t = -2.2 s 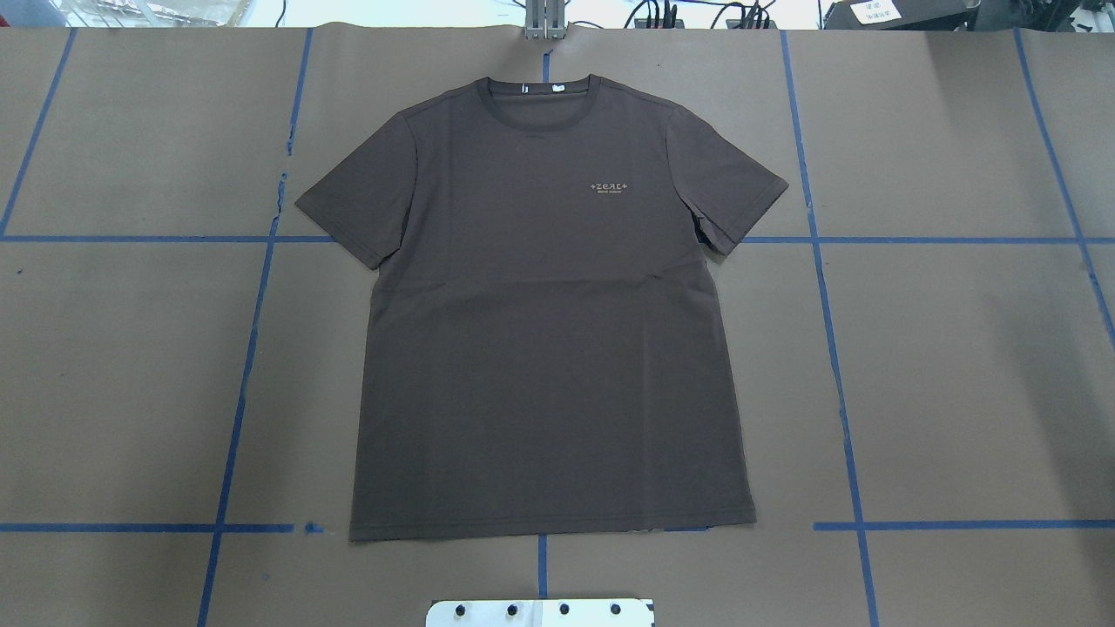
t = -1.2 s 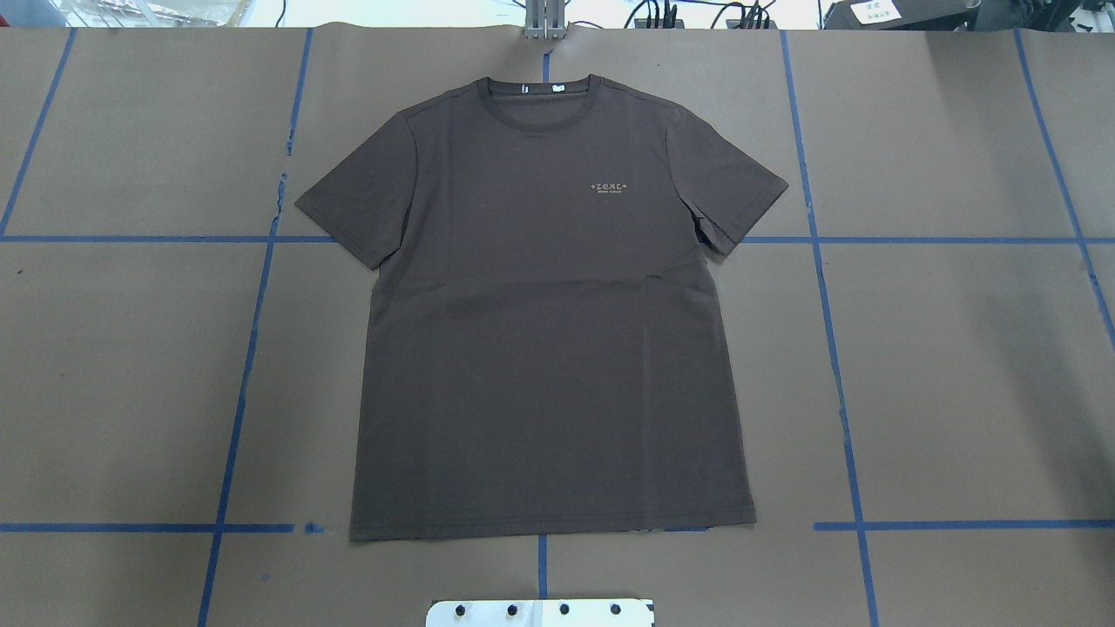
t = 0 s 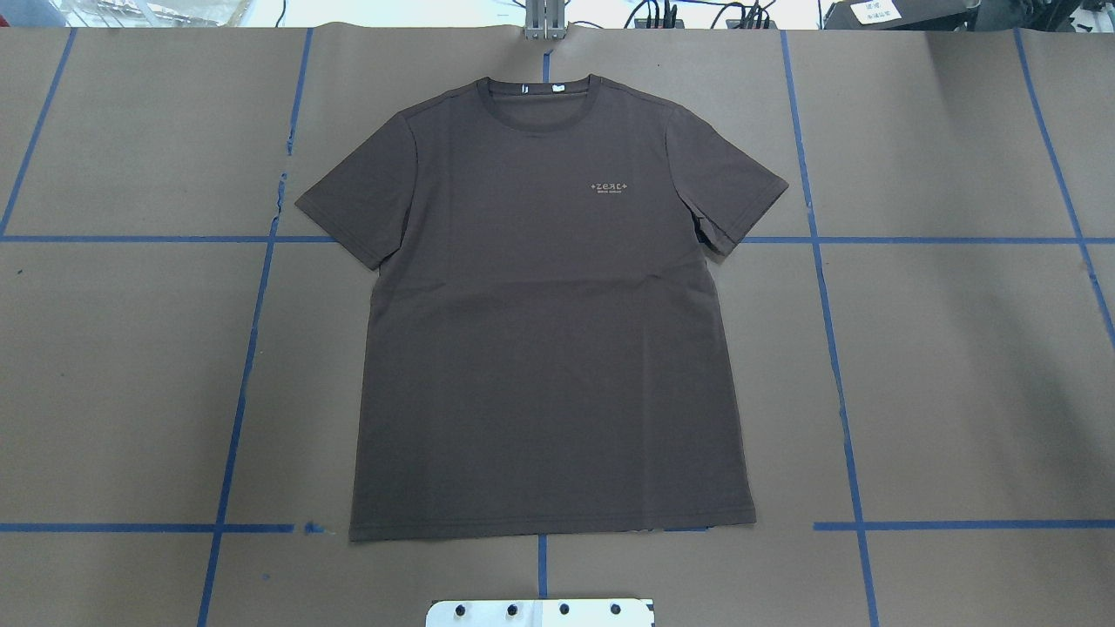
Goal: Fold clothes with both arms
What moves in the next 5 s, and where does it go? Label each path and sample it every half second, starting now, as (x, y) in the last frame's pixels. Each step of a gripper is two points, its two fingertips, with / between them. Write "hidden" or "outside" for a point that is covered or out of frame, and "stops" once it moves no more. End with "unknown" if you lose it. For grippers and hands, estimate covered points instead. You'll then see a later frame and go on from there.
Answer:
robot's right gripper: outside (1006, 83)/(1071, 77) (865, 89)/(921, 91) (775, 144)/(817, 145) (766, 164)/(804, 164) (764, 174)/(799, 173) (763, 178)/(798, 177) (761, 179)/(796, 178) (758, 182)/(794, 180) (763, 181)/(785, 180) (759, 171)/(760, 171)

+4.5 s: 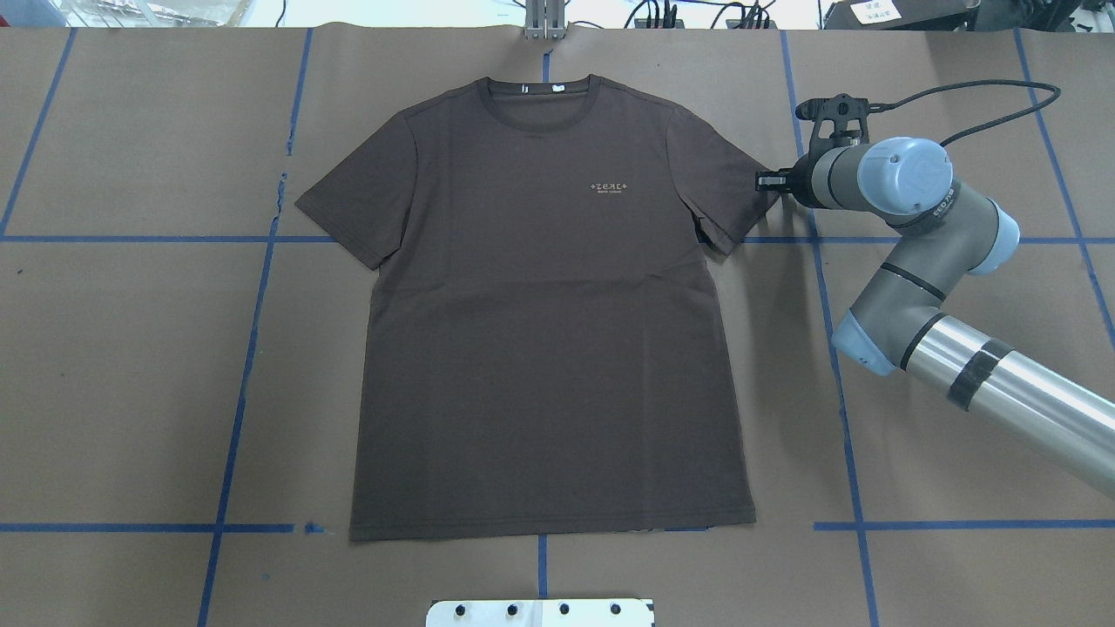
robot's left gripper: outside outside outside outside outside outside (0, 140)/(65, 164) (178, 176)/(220, 175) (256, 174)/(280, 170) (285, 187)/(308, 185) (294, 198)/(317, 196)
robot's right gripper: (763, 181)/(784, 180) (758, 171)/(759, 171) (705, 136)/(706, 137) (637, 142)/(638, 142) (614, 156)/(635, 156) (604, 120)/(669, 120) (728, 89)/(795, 83) (817, 82)/(882, 71) (825, 85)/(890, 73) stops

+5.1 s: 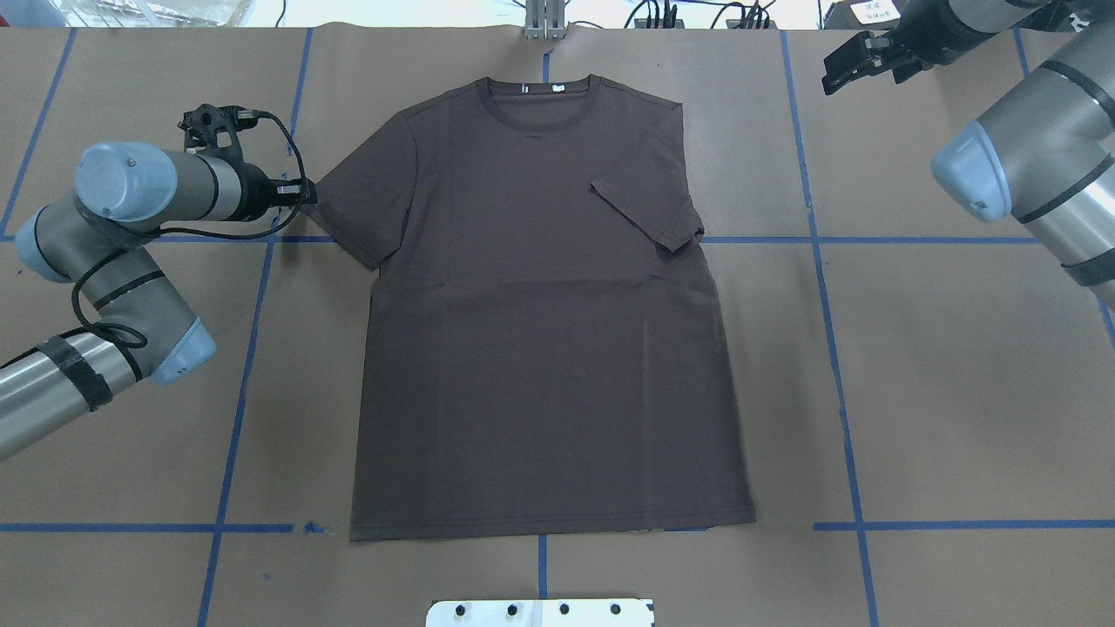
robot's left gripper: (294, 199)/(317, 196) (297, 200)/(317, 198) (313, 197)/(314, 196) (357, 180)/(358, 179) (434, 196)/(436, 195) (442, 204)/(454, 202) (398, 207)/(459, 205) (372, 277)/(437, 277) (362, 411)/(430, 403) (342, 491)/(393, 483) (343, 524)/(376, 518)
robot's right gripper: (828, 86)/(893, 75) (829, 87)/(894, 76) (830, 88)/(895, 77) (831, 89)/(896, 78) (832, 90)/(897, 79) (831, 91)/(896, 80) (800, 125)/(864, 117) (708, 251)/(775, 250) (694, 386)/(765, 388) (704, 439)/(775, 440) (698, 449)/(769, 450)

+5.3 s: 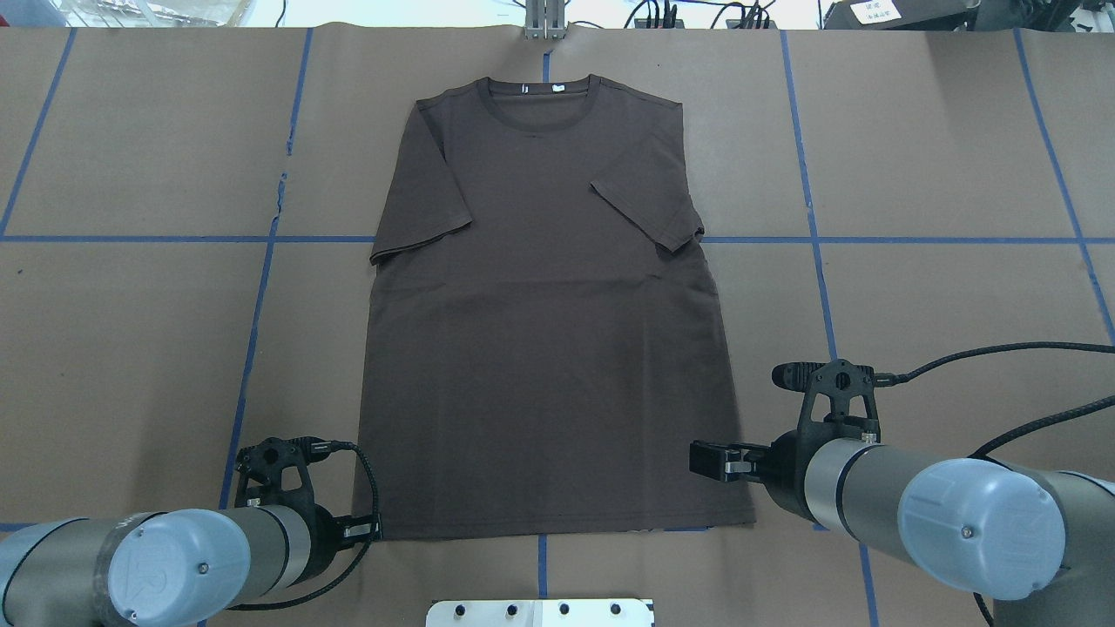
robot's left gripper: (342, 530)/(372, 525) (343, 532)/(370, 527) (346, 534)/(372, 529) (346, 535)/(372, 530) (353, 533)/(366, 531) (358, 532)/(359, 532) (362, 532)/(362, 532) (364, 526)/(364, 526) (368, 524)/(368, 524) stops
robot's right gripper: (698, 449)/(769, 450) (699, 449)/(771, 450) (700, 450)/(771, 451) (700, 449)/(771, 451) (700, 449)/(771, 450) (703, 450)/(772, 451) (732, 458)/(779, 465) (733, 475)/(772, 483) (731, 477)/(770, 485) (730, 481)/(768, 487) (731, 487)/(762, 492)

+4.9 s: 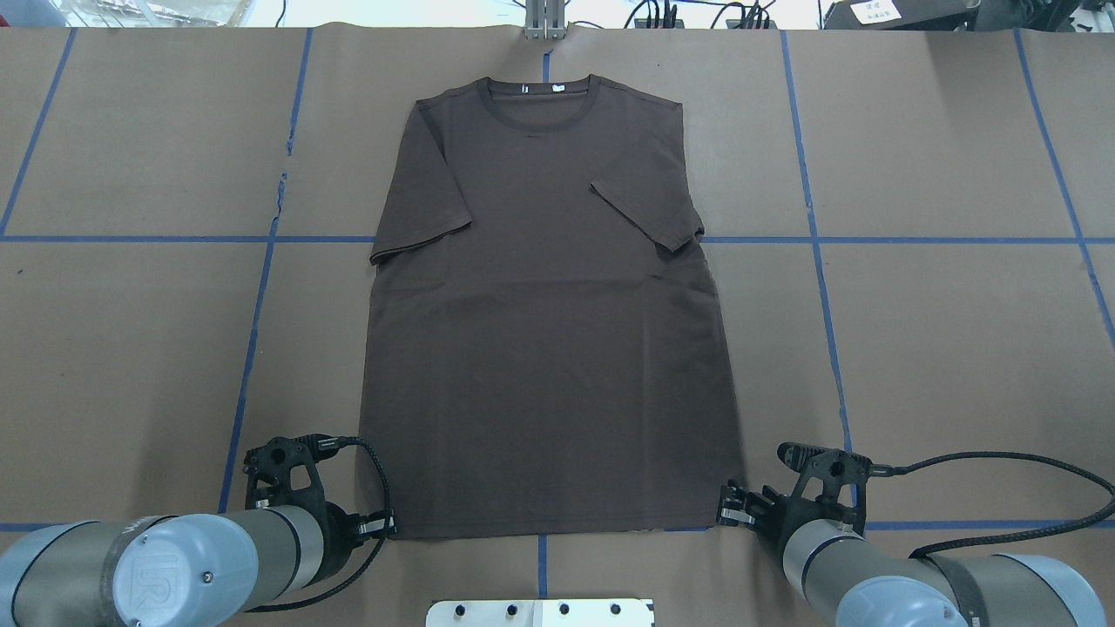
dark brown T-shirt: (547, 317) (547, 317) (547, 317) (547, 317) (547, 317) (547, 317) (547, 317) (547, 317) (547, 317) (547, 317) (544, 347)
robot's right gripper: (731, 486)/(763, 491) (729, 489)/(761, 493) (726, 489)/(757, 494) (730, 491)/(751, 494) (743, 492)/(743, 492) (736, 494)/(771, 498) (736, 501)/(774, 504) (736, 505)/(770, 509) (741, 506)/(754, 507) (744, 505)/(745, 505) (752, 505)/(753, 505)

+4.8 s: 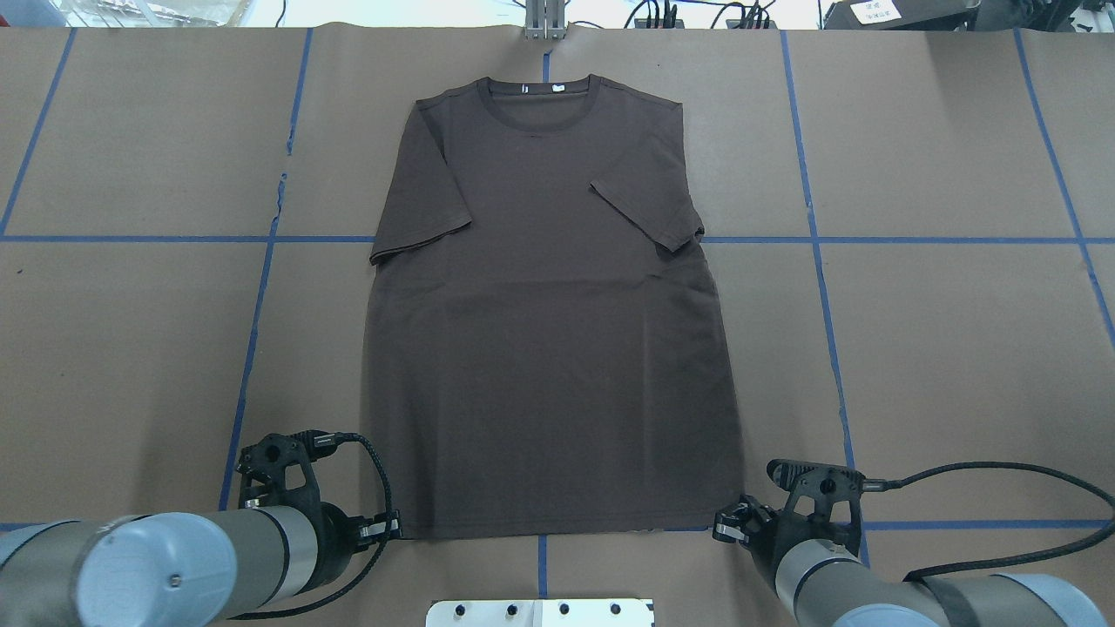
dark brown T-shirt: (547, 317) (541, 386) (533, 378) (525, 326) (524, 295) stops
robot's left gripper: (384, 529)/(384, 529) (336, 579)/(337, 578) (314, 519)/(315, 519) (299, 329)/(300, 329) (316, 243)/(317, 243) (334, 217)/(335, 217) (345, 218)/(346, 218) (347, 218)/(348, 218) (344, 216)/(357, 216) (317, 239)/(380, 239) (314, 328)/(377, 326)
robot's right gripper: (745, 502)/(745, 502) (777, 528)/(778, 528) (785, 491)/(786, 491) (751, 324)/(752, 324) (724, 220)/(725, 220) (686, 189)/(686, 189) (685, 193)/(685, 193) (689, 196)/(690, 196) (680, 196)/(696, 199) (652, 185)/(711, 189) (641, 189)/(705, 192)

